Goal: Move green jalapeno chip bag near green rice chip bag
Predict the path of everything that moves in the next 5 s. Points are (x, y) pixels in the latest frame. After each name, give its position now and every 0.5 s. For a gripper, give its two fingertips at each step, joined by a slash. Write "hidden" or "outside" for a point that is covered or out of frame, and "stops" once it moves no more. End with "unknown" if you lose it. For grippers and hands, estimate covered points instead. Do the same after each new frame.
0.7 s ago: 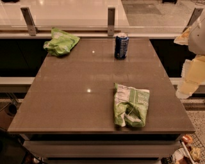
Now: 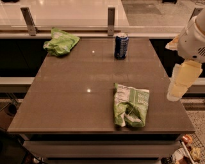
green jalapeno chip bag: (131, 105) (131, 105) (131, 105) (131, 105) (131, 105) (130, 107) (130, 106) (131, 102) (135, 97) (139, 77) (138, 60)
robot gripper: (172, 99)/(166, 47) (158, 108)/(155, 59) (144, 117)/(144, 71) (136, 123)/(137, 80) (131, 122)/(131, 88) (129, 115)/(129, 96) (130, 111)/(130, 100) (131, 107)/(132, 99) (135, 99)/(135, 94) (140, 79)/(139, 74) (140, 63)/(139, 57)

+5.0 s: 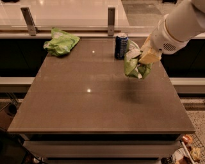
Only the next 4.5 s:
green jalapeno chip bag: (138, 60) (128, 47) (120, 40) (112, 35) (104, 31) (94, 29) (85, 27) (85, 28) (85, 29) (86, 41)
robot gripper: (140, 63)/(139, 57) (131, 50)/(130, 44) (122, 42)/(121, 37) (114, 37)/(113, 32) (106, 32)/(105, 28) (96, 31)/(95, 27) (86, 29)/(86, 25) (86, 30)/(86, 26) (86, 30)/(86, 27) (86, 33)/(86, 26)

